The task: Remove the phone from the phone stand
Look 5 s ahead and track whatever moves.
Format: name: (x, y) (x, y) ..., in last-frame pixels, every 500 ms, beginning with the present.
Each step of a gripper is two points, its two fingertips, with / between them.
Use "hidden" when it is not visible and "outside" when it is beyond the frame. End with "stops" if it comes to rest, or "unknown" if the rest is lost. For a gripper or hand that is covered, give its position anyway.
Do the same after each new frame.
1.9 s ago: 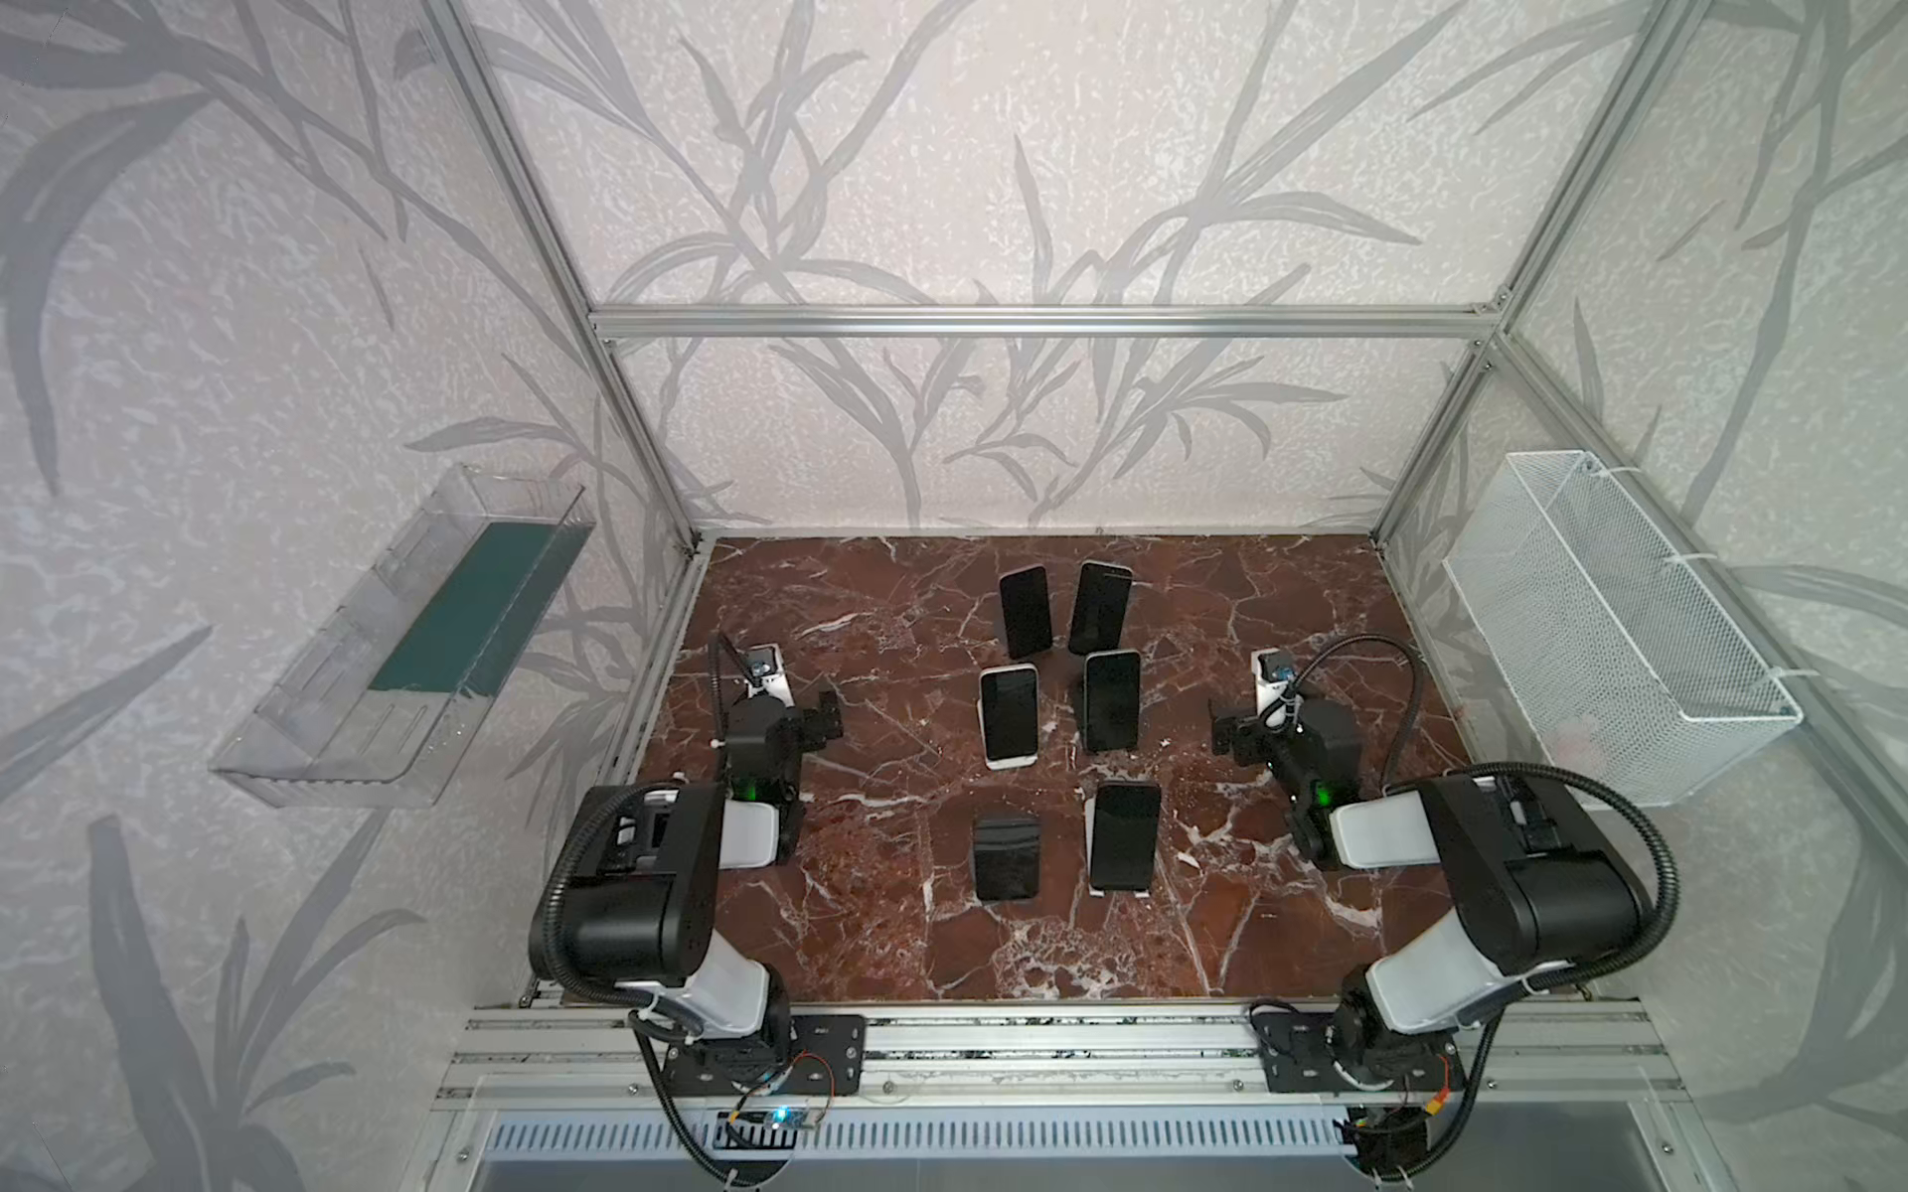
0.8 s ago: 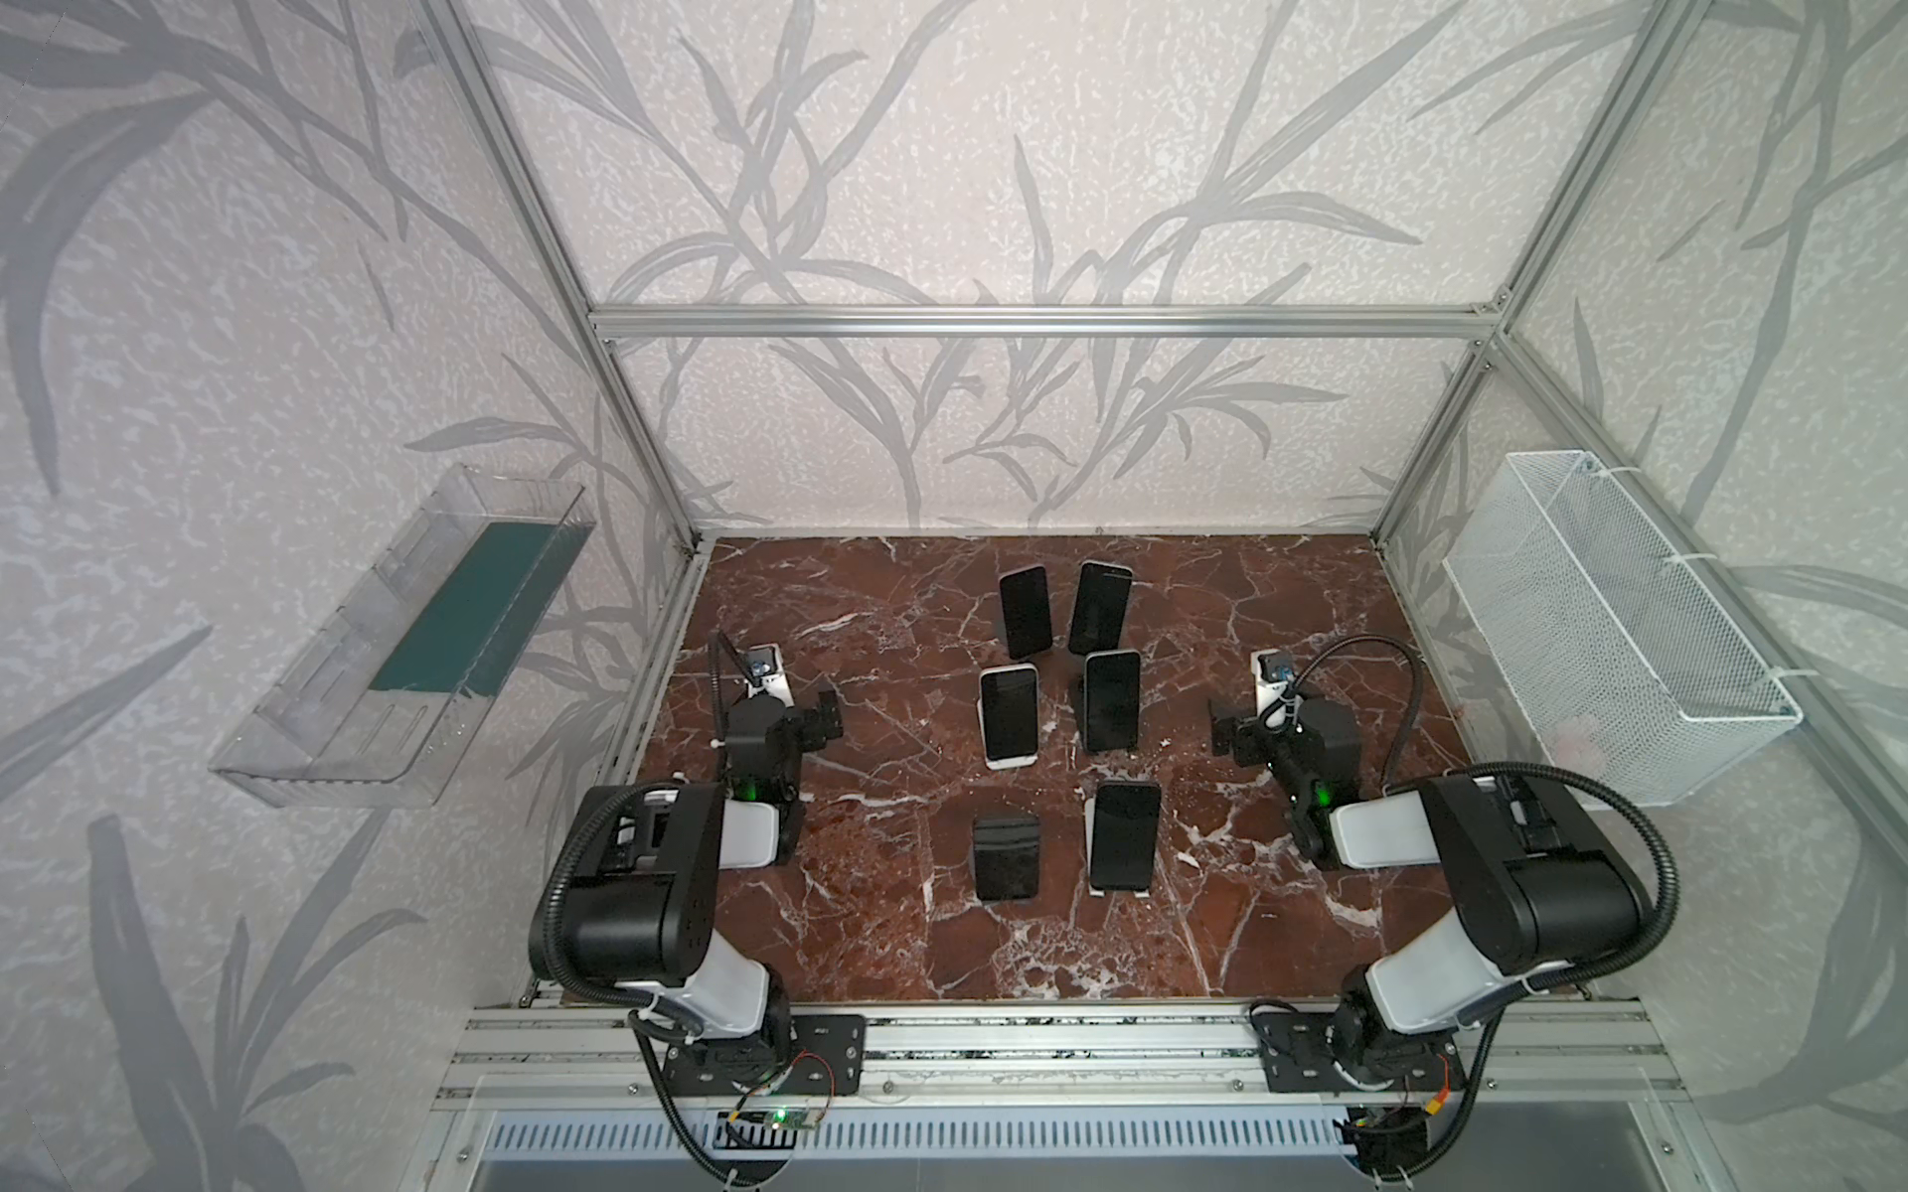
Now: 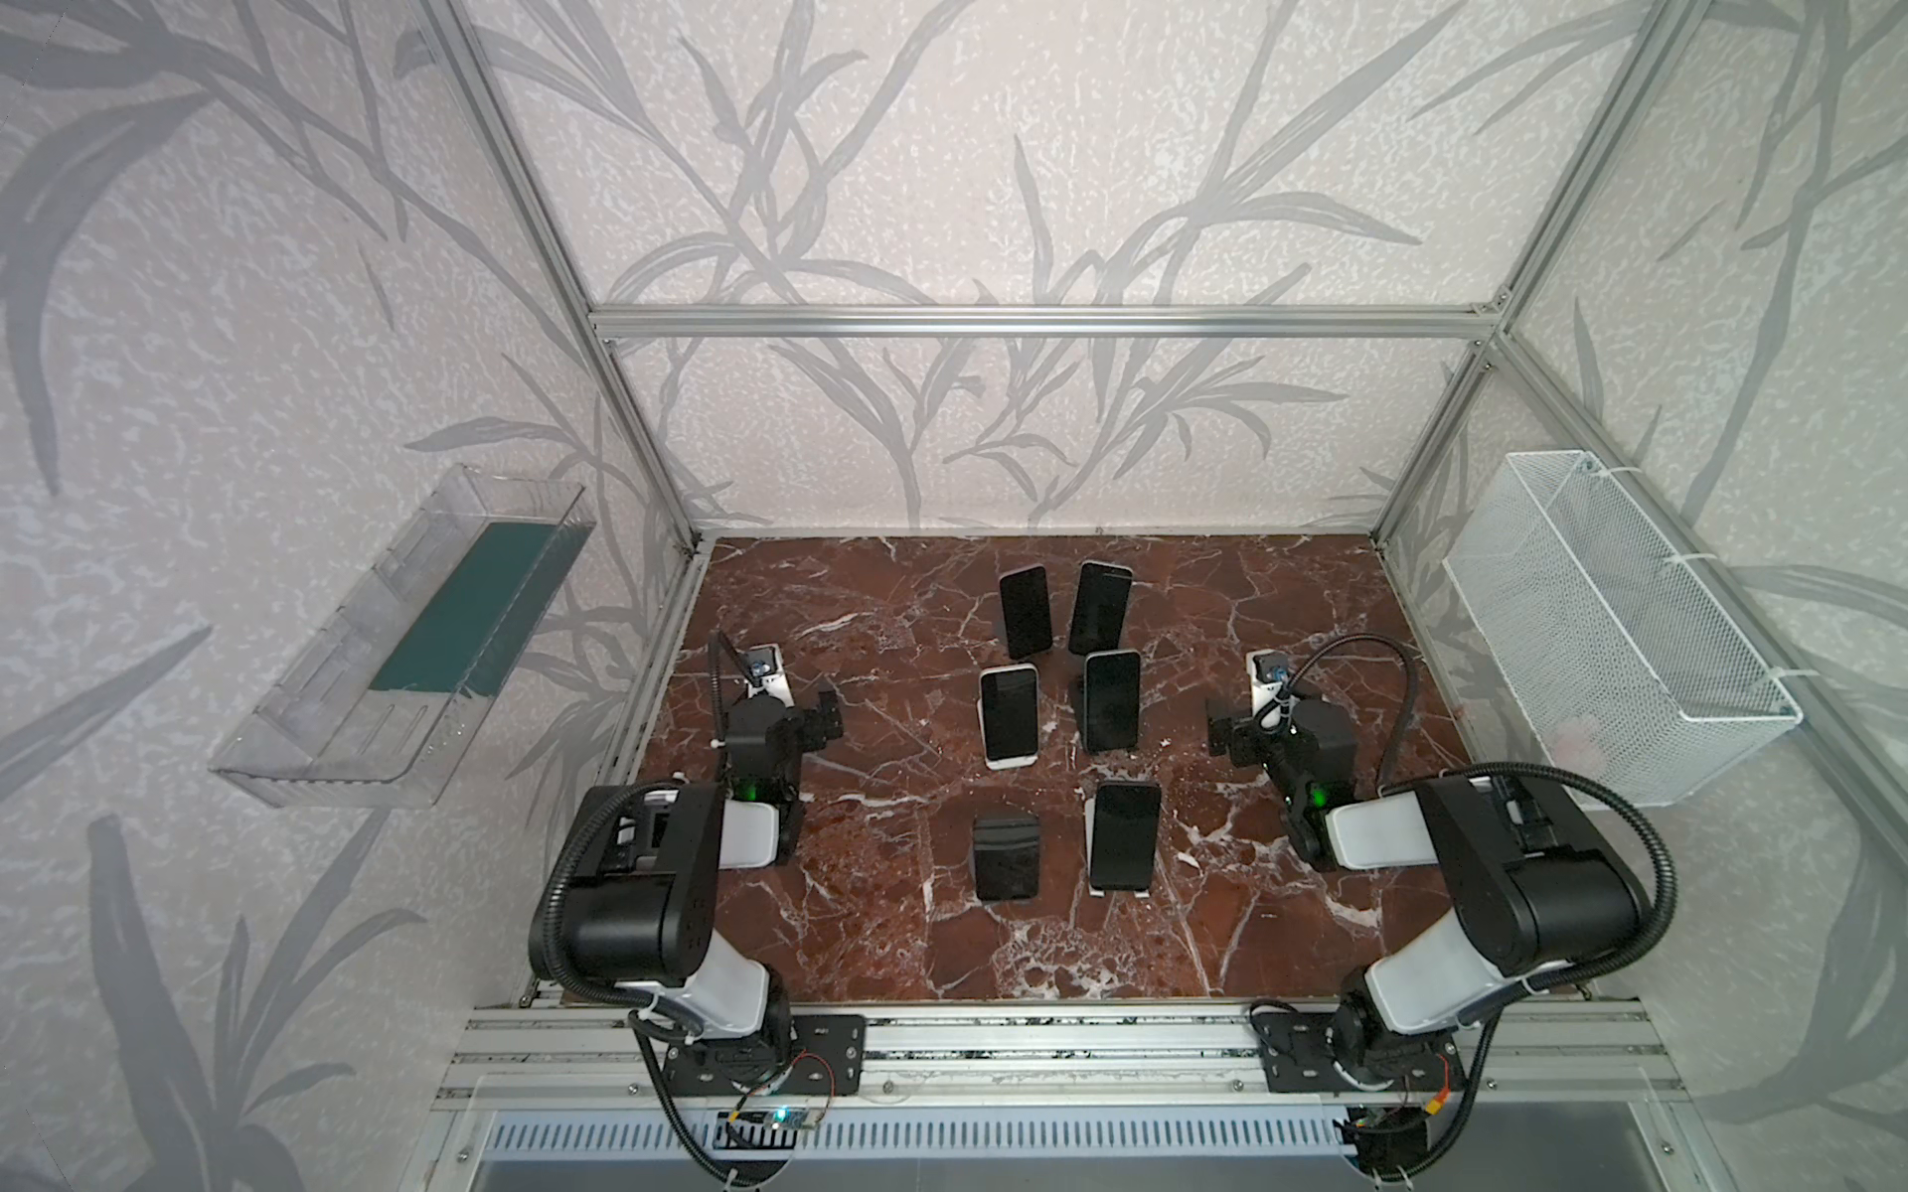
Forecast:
left gripper: (829, 694)/(838, 724) (829, 694)/(838, 724) (829, 694)/(838, 724) (829, 694)/(838, 724) (830, 694)/(839, 724) (817, 592)/(830, 627) (825, 536)/(835, 573) (837, 577)/(834, 616) (831, 595)/(828, 632) (835, 629)/(826, 668) (853, 712)/(844, 748)
right gripper: (1210, 712)/(1213, 748) (1210, 712)/(1213, 748) (1210, 712)/(1213, 748) (1210, 712)/(1213, 748) (1212, 711)/(1215, 746) (1223, 663)/(1223, 700) (1280, 624)/(1263, 672) (1262, 711)/(1256, 763) (1244, 746)/(1240, 808) (1198, 781)/(1198, 843) (1130, 793)/(1133, 852)

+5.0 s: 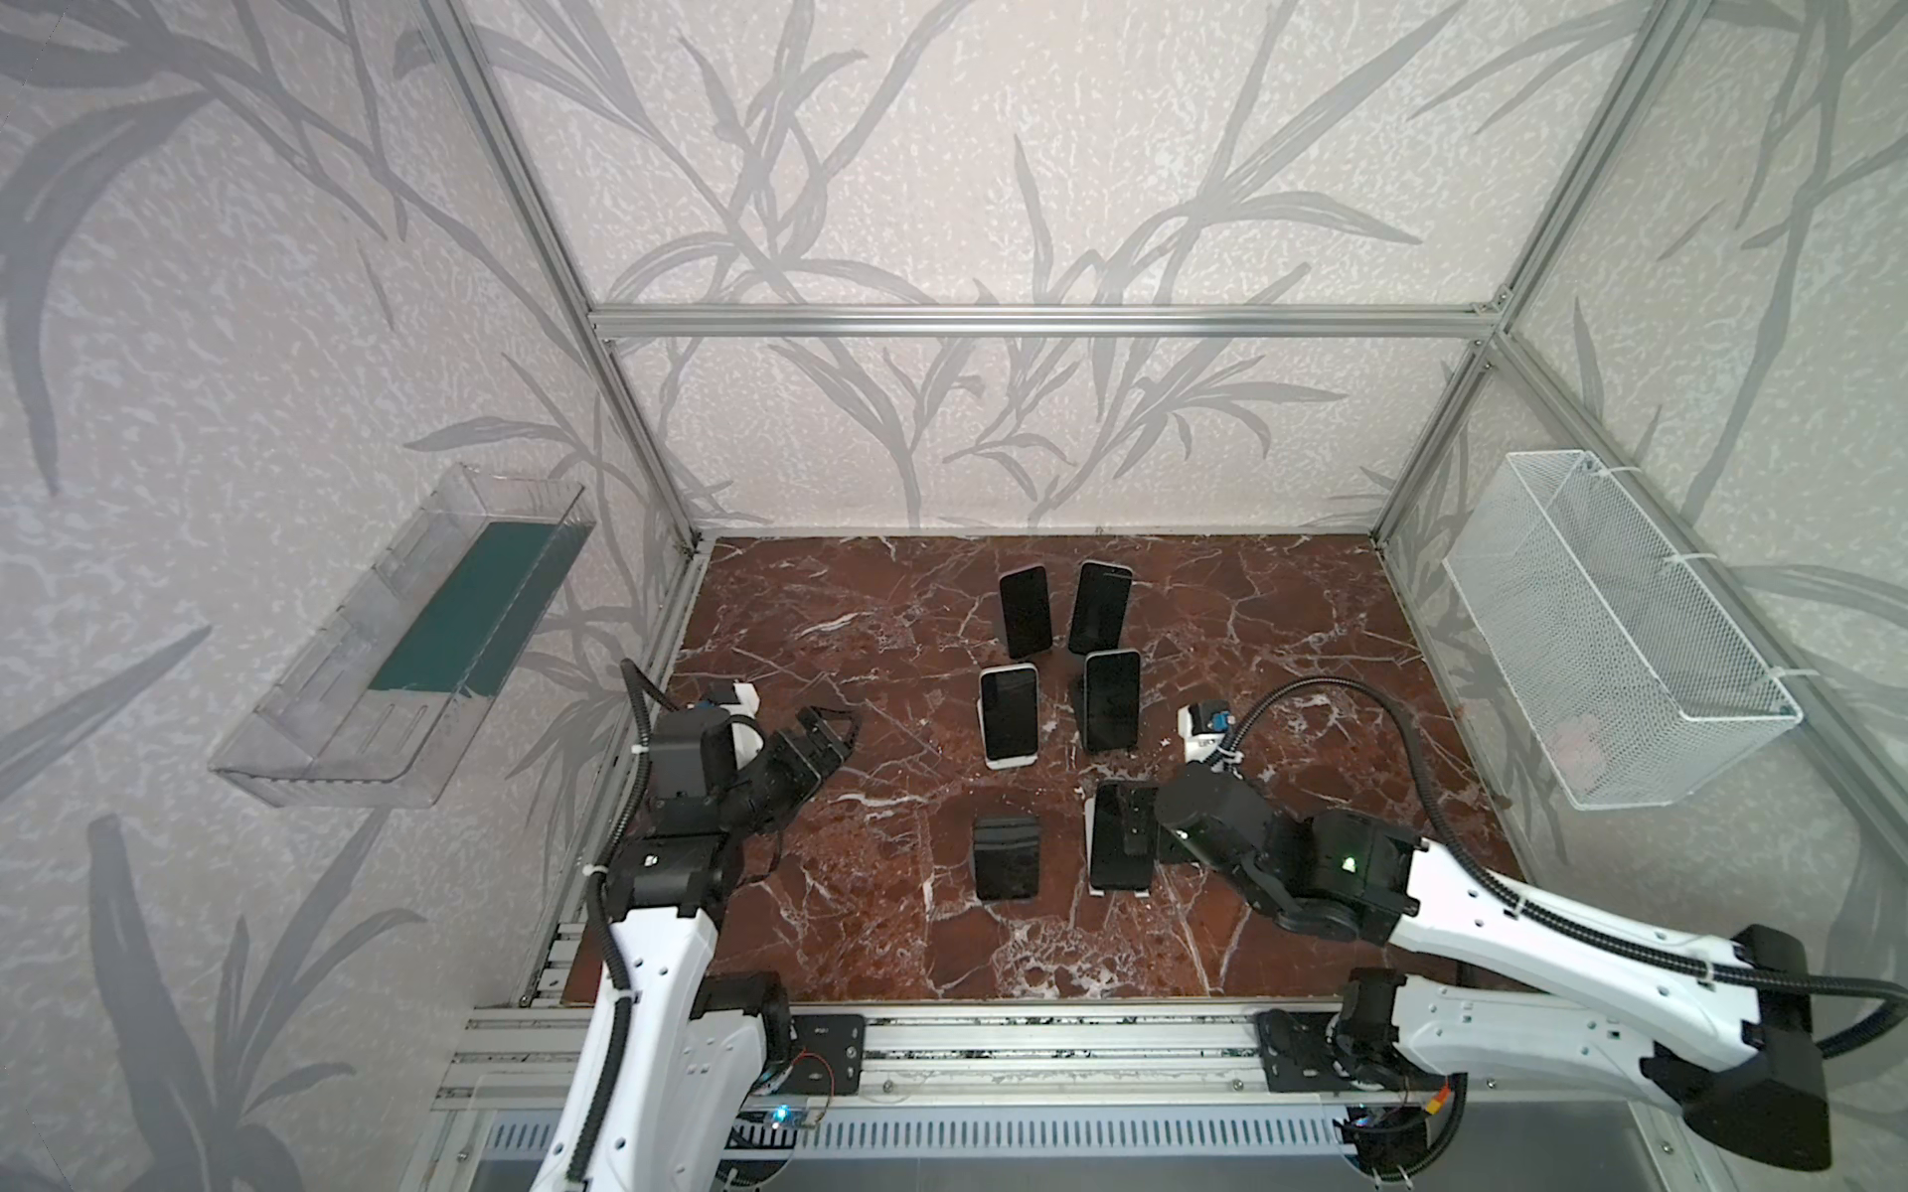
black smartphone: (1124, 837) (1124, 837) (1124, 837) (1124, 837) (1124, 837) (1124, 837) (1125, 830) (1128, 807) (1166, 750) (1208, 692) (1225, 638)
right gripper: (1130, 793)/(1133, 852) (1102, 788)/(1133, 829) (1092, 793)/(1141, 820) (1089, 803)/(1152, 817) (1085, 816)/(1156, 822) (1087, 820)/(1157, 826) (1090, 816)/(1158, 822) (1095, 796)/(1161, 802) (1135, 737)/(1196, 743) (1180, 675)/(1237, 681) (1200, 616)/(1253, 622)

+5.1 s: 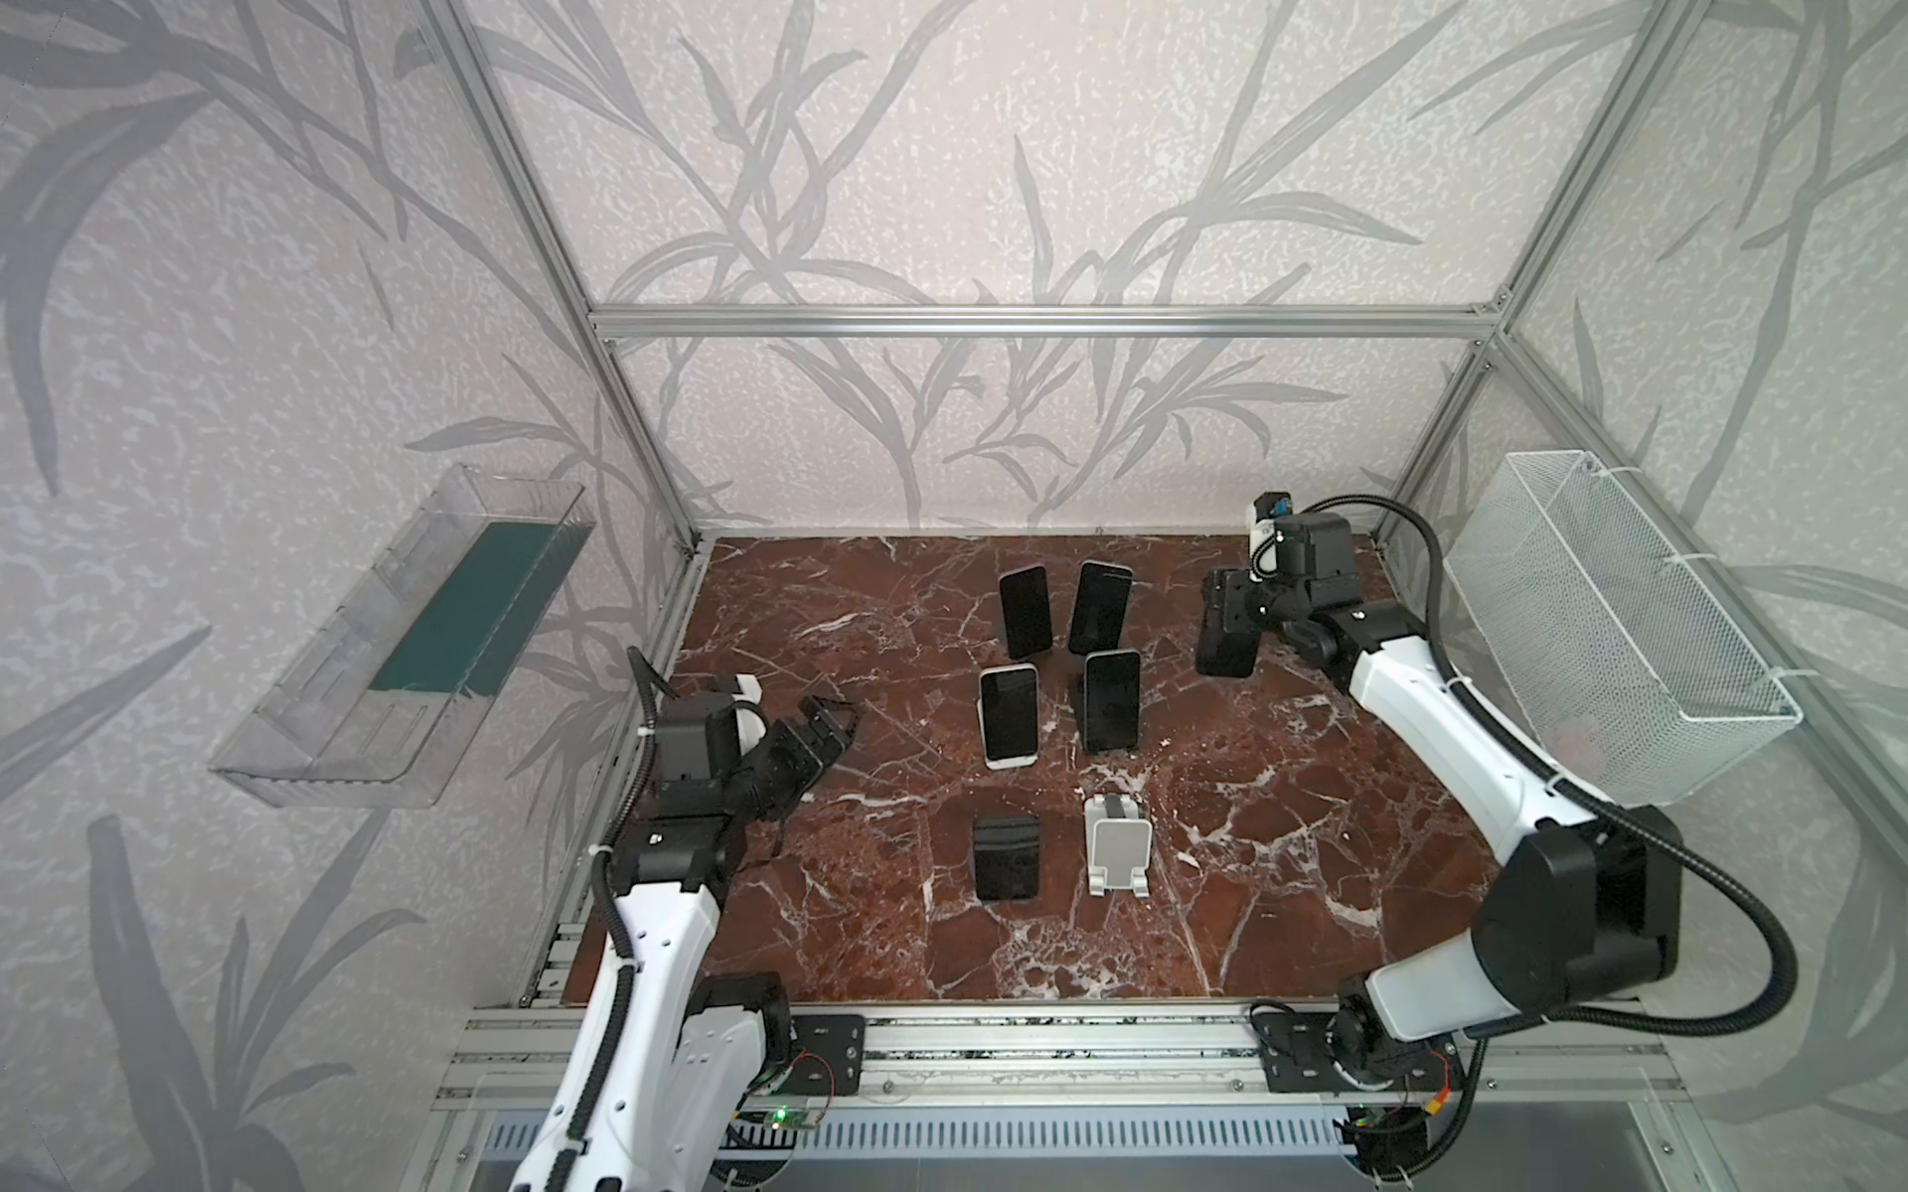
left gripper: (856, 706)/(844, 742) (867, 613)/(851, 650) (902, 529)/(877, 570) (905, 508)/(879, 552) (900, 513)/(879, 555) (898, 515)/(880, 557) (900, 513)/(883, 557) (901, 518)/(885, 559) (903, 527)/(882, 566) (895, 527)/(875, 569) (879, 533)/(863, 574)
right gripper: (1204, 599)/(1255, 605) (1194, 588)/(1244, 593) (1175, 582)/(1223, 586) (1170, 591)/(1220, 593) (1167, 600)/(1221, 600) (1166, 604)/(1222, 604) (1169, 599)/(1223, 599) (1170, 597)/(1226, 598) (1175, 587)/(1231, 593) (1195, 609)/(1225, 638) (1211, 694)/(1212, 747)

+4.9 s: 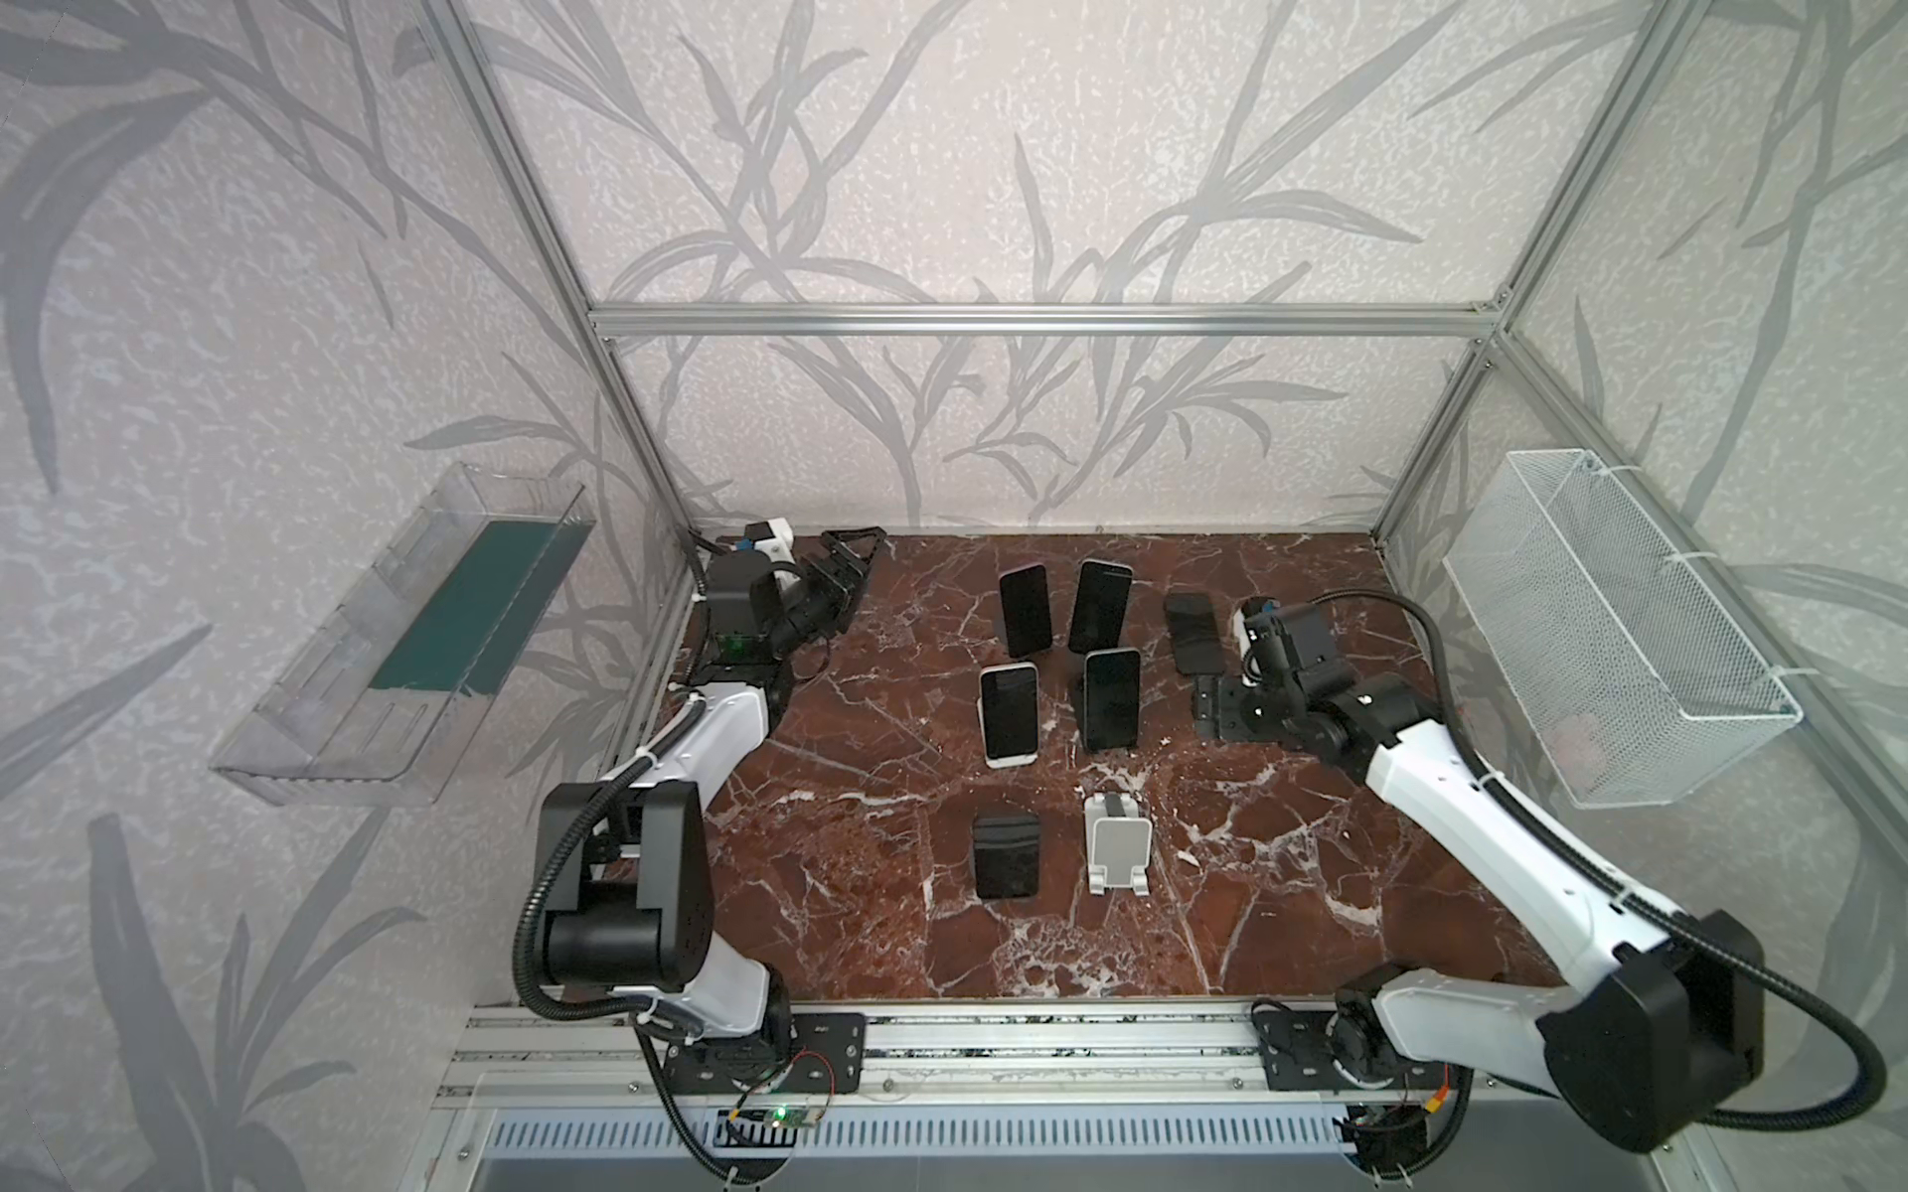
white phone stand: (1118, 846) (1118, 846) (1118, 846) (1118, 846) (1118, 846) (1118, 846) (1118, 845) (1120, 837) (1136, 805) (1175, 763) (1207, 701)
left gripper: (882, 530)/(865, 572) (868, 542)/(856, 581) (897, 548)/(888, 587) (904, 555)/(895, 590) (907, 558)/(898, 591) (910, 561)/(899, 594) (911, 562)/(900, 595) (908, 554)/(898, 589) (915, 551)/(903, 587) (915, 548)/(903, 584) (934, 553)/(918, 589)
right gripper: (1198, 682)/(1201, 736) (1261, 742)/(1252, 793) (1270, 778)/(1273, 834) (1207, 802)/(1214, 859) (1106, 827)/(1145, 874) (1093, 834)/(1145, 864) (1084, 838)/(1146, 853) (1093, 827)/(1149, 844) (1121, 793)/(1163, 816) (1163, 751)/(1193, 787) (1194, 686)/(1221, 720)

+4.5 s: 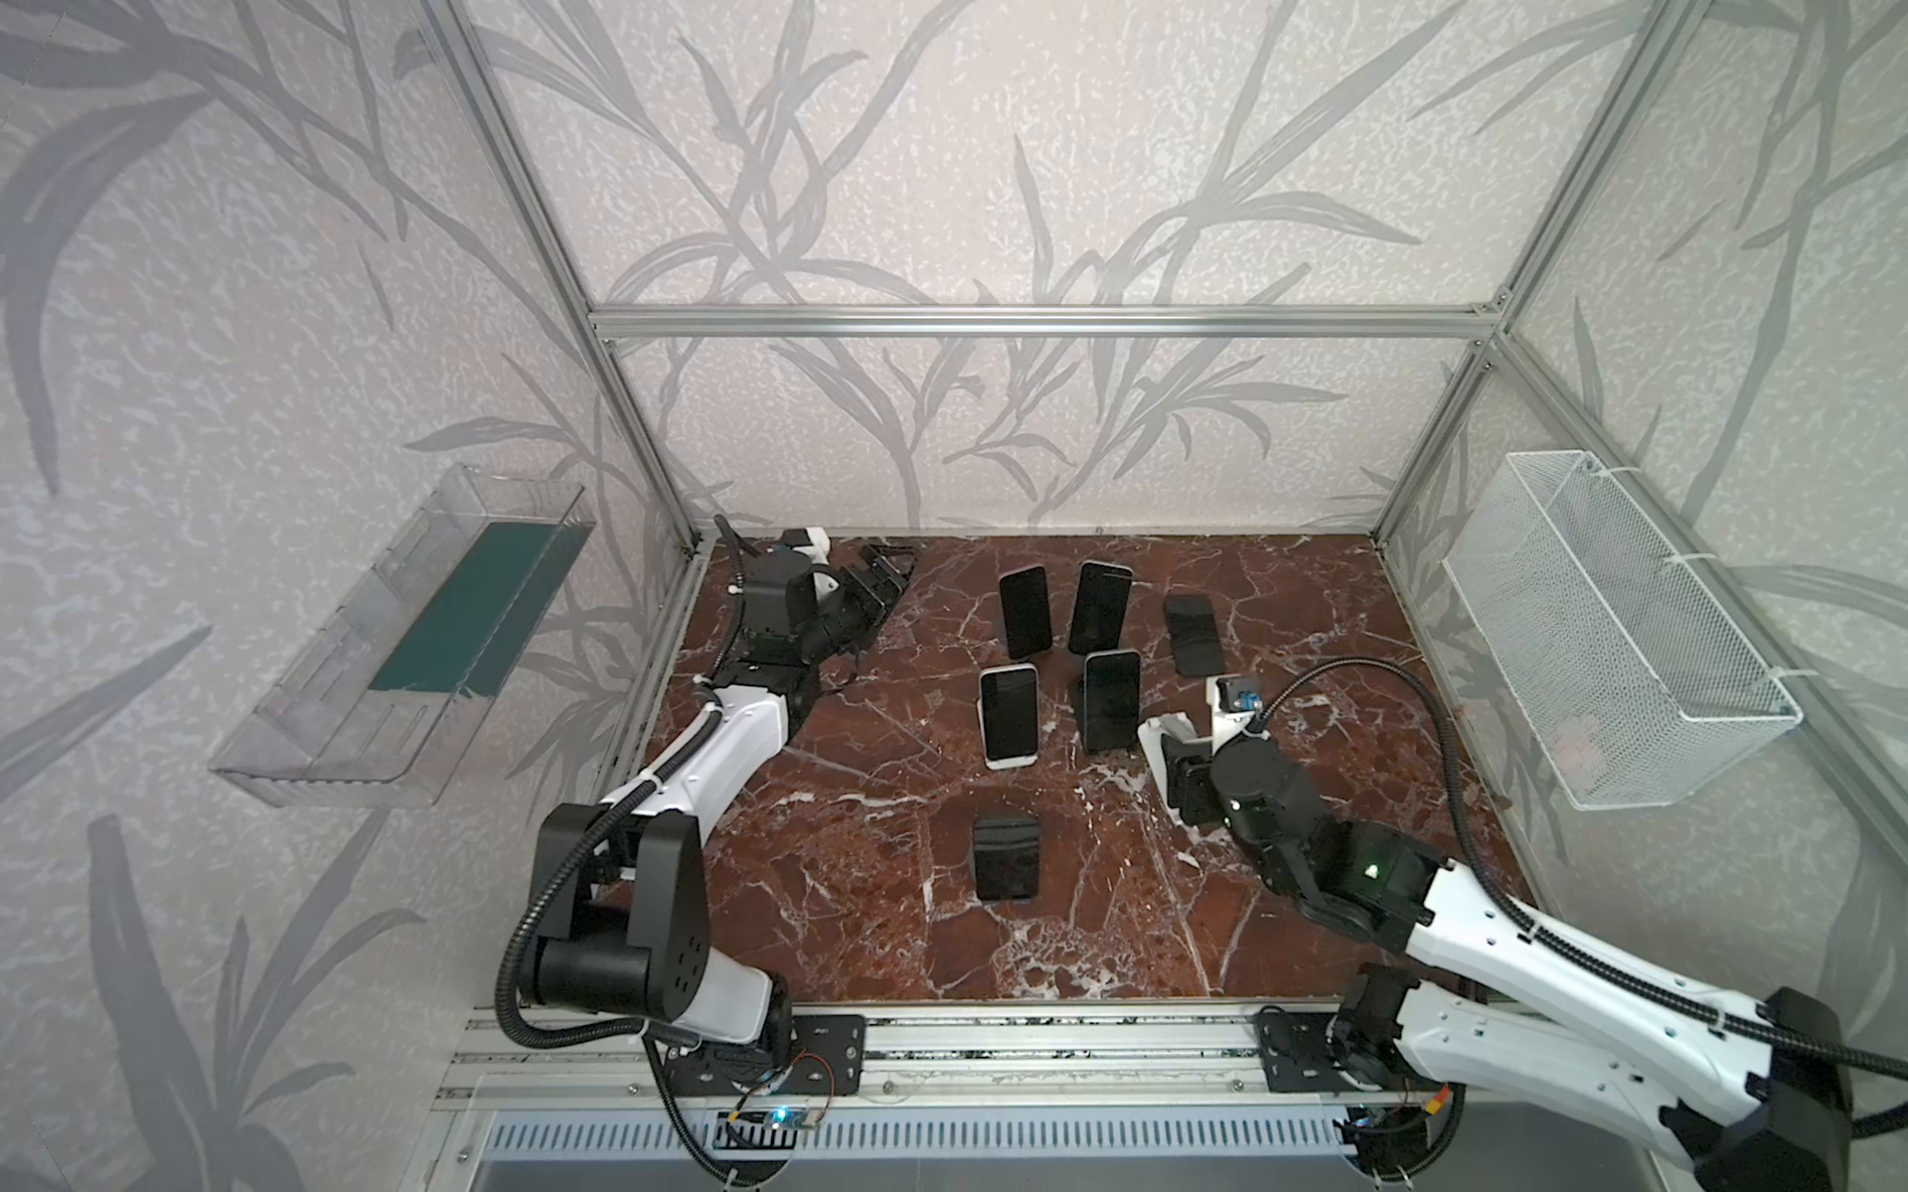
white phone stand: (1175, 763) (1207, 701) (1238, 639) (1268, 589) (1289, 583) (1298, 587) (1300, 594) (1296, 596) (1288, 596) stops
left gripper: (915, 548)/(903, 584) (934, 553)/(918, 589) (954, 557)/(933, 595) (970, 560)/(946, 599) (973, 560)/(949, 599) (976, 559)/(952, 597) (979, 556)/(955, 596) (980, 554)/(957, 596) (979, 554)/(955, 596) (978, 554)/(954, 596) (907, 549)/(892, 589)
right gripper: (1163, 751)/(1192, 787) (1194, 686)/(1221, 720) (1224, 621)/(1250, 653) (1253, 568)/(1277, 598) (1274, 562)/(1295, 592) (1280, 566)/(1304, 595) (1278, 571)/(1308, 598) (1276, 562)/(1310, 590) (1276, 543)/(1305, 573) (1276, 524)/(1300, 557) (1192, 634)/(1210, 682)

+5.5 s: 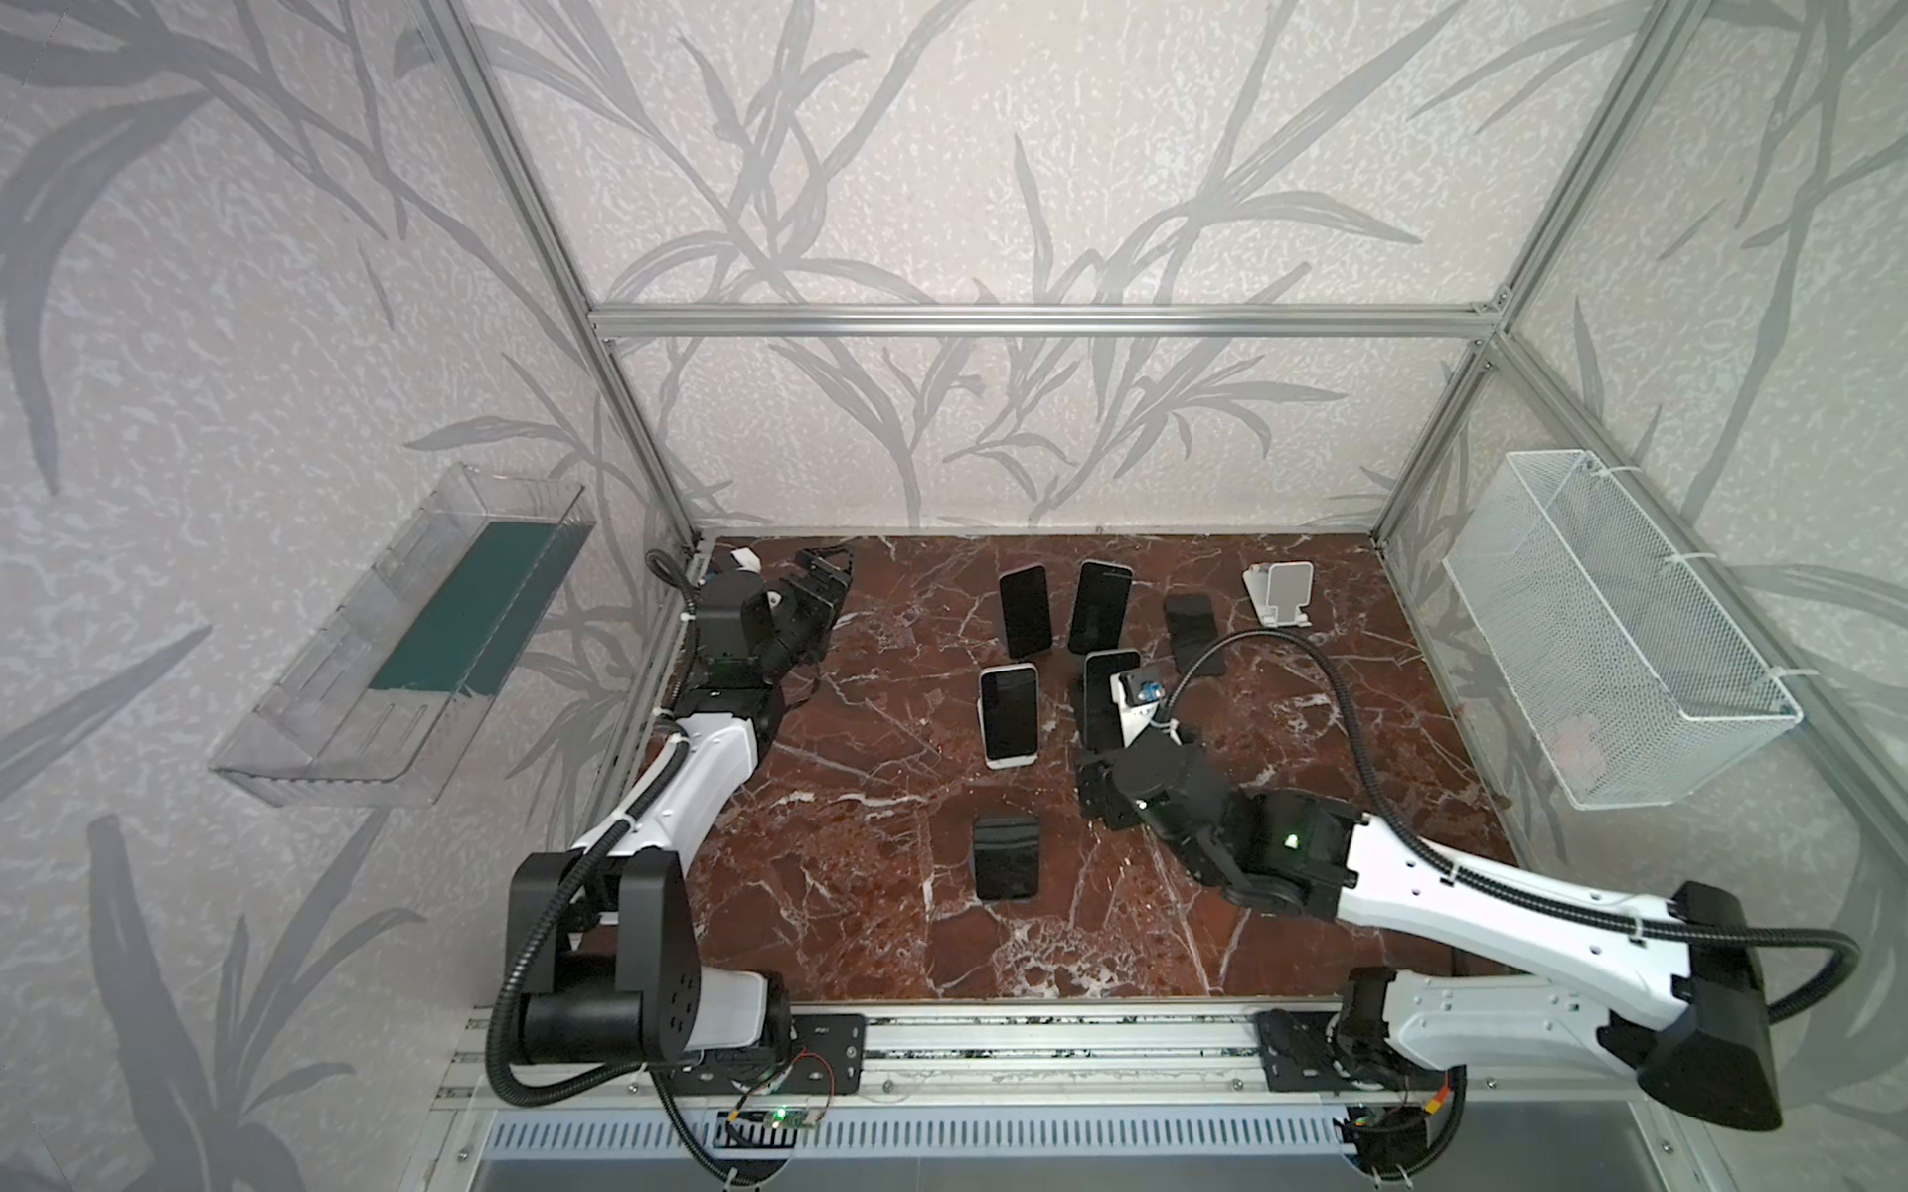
short black phone: (1008, 858) (1008, 858) hidden hidden hidden hidden hidden hidden (1073, 824) (1192, 773) (1252, 736)
left gripper: (850, 545)/(844, 584) (847, 545)/(841, 581) (847, 545)/(841, 581) (847, 545)/(841, 581) (847, 545)/(843, 584) (849, 548)/(844, 584) (857, 548)/(851, 586) (875, 549)/(869, 588) (927, 560)/(918, 597) (1034, 601)/(1021, 634) (1096, 629)/(1082, 659)
right gripper: (1079, 766)/(1118, 814) (1002, 814)/(1067, 834) (973, 842)/(1049, 844) (960, 855)/(1043, 852) (962, 853)/(1043, 850) (965, 852)/(1043, 849) (968, 852)/(1043, 849) (981, 849)/(1054, 845) (1041, 822)/(1108, 815) (1164, 763)/(1224, 764) (1226, 719)/(1282, 725)

